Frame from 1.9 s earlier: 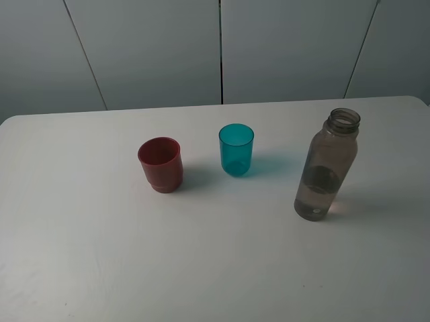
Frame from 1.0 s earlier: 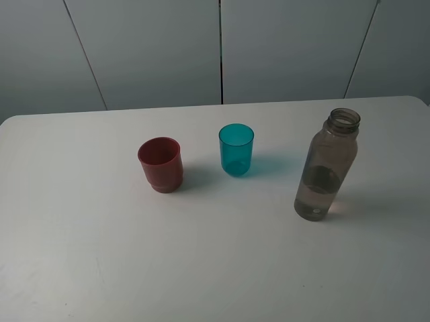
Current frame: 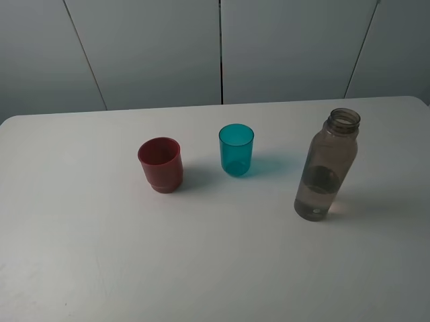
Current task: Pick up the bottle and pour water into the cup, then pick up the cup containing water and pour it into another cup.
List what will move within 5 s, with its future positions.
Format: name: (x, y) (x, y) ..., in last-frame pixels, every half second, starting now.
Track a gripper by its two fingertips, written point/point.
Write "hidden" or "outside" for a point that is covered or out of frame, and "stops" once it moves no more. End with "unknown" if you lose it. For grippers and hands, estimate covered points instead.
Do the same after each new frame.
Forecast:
black robot gripper: outside (411, 96)/(429, 85) (390, 127)/(429, 115) (351, 160)/(403, 148) (321, 176)/(375, 164) (314, 175)/(369, 162) (314, 169)/(370, 155) (311, 170)/(368, 155) (304, 178)/(359, 164) (297, 173)/(348, 160) (289, 166)/(339, 155)

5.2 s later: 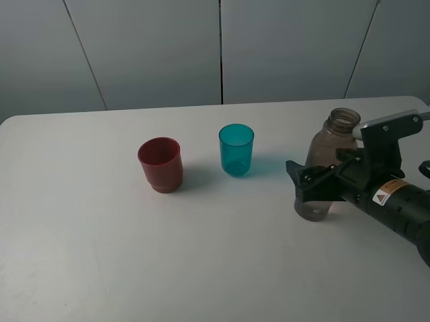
smoky translucent bottle: (327, 166) (327, 164) (326, 161) (325, 158) (318, 145) (310, 130) (301, 115) (297, 115) (298, 109) (298, 104) (293, 97)
black robot gripper: (287, 164)/(337, 153) (289, 162)/(335, 150) (292, 161)/(333, 148) (295, 159)/(332, 146) (292, 150)/(322, 133) (288, 139)/(310, 117) (284, 127)/(298, 102) (283, 130)/(291, 100) (287, 126)/(289, 95) (289, 122)/(286, 90) (286, 118)/(279, 85)

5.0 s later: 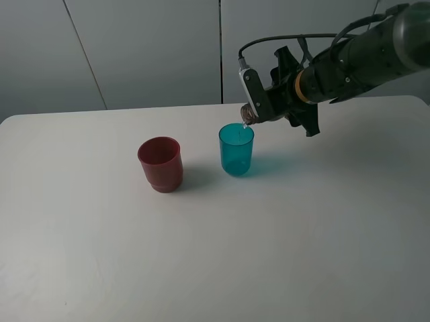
smoky translucent bottle: (293, 97) (292, 94) (292, 83) (293, 81) (292, 76) (289, 73) (285, 70) (283, 69) (282, 69) (276, 70) (271, 71)
black robot gripper: (286, 117)/(279, 85) (286, 115)/(278, 82) (286, 104)/(277, 71) (288, 102)/(277, 70) (289, 99)/(276, 66) (288, 96)/(272, 65) (286, 95)/(266, 65) (287, 95)/(263, 66) (285, 95)/(260, 66) (280, 96)/(255, 67) (275, 97)/(250, 68)

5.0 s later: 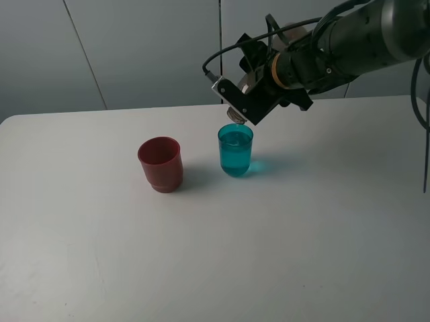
smoky translucent bottle: (271, 71) (259, 70) (290, 91) (332, 84) (350, 97) (339, 105) (332, 114) stops
black robot gripper: (275, 97)/(249, 68) (250, 92)/(250, 54) (267, 105)/(296, 85) (298, 103)/(332, 88) (316, 108)/(352, 95) (309, 116)/(345, 102) (307, 107)/(348, 89) (312, 75)/(364, 55) (317, 43)/(380, 21) (290, 95)/(345, 68) (259, 154)/(305, 122)

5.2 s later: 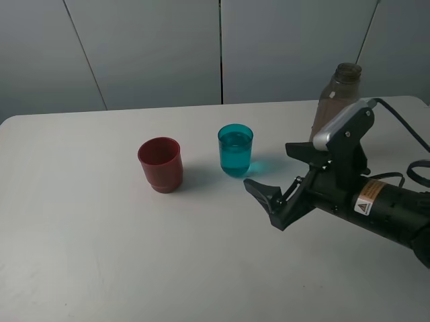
teal translucent cup: (235, 150) (235, 150) (235, 150) (235, 150) (235, 150) (235, 150) (235, 150) (233, 151) (231, 146) (224, 123) (209, 116)
black robot gripper: (245, 182)/(286, 148) (243, 202)/(280, 170) (231, 177)/(269, 152) (218, 158)/(256, 136) (212, 160)/(250, 139) (208, 160)/(245, 139) (209, 155)/(245, 136) (212, 152)/(243, 138) (210, 148)/(240, 133) (202, 133)/(231, 113) (188, 128)/(214, 104)

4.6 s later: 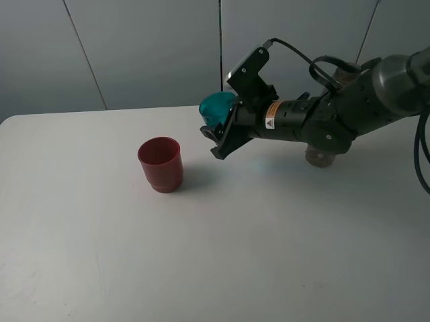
teal translucent cup: (223, 119) (206, 115) (194, 113) (191, 114) (190, 112) (189, 110) (188, 109) (189, 112) (189, 109) stops
black robot gripper: (201, 129)/(229, 109) (185, 128)/(210, 102) (174, 126)/(197, 99) (172, 129)/(192, 99) (174, 129)/(188, 97) (175, 129)/(185, 94) (177, 129)/(183, 93) (180, 132)/(181, 96) (185, 130)/(178, 94) (187, 127)/(174, 93) (187, 126)/(173, 93)

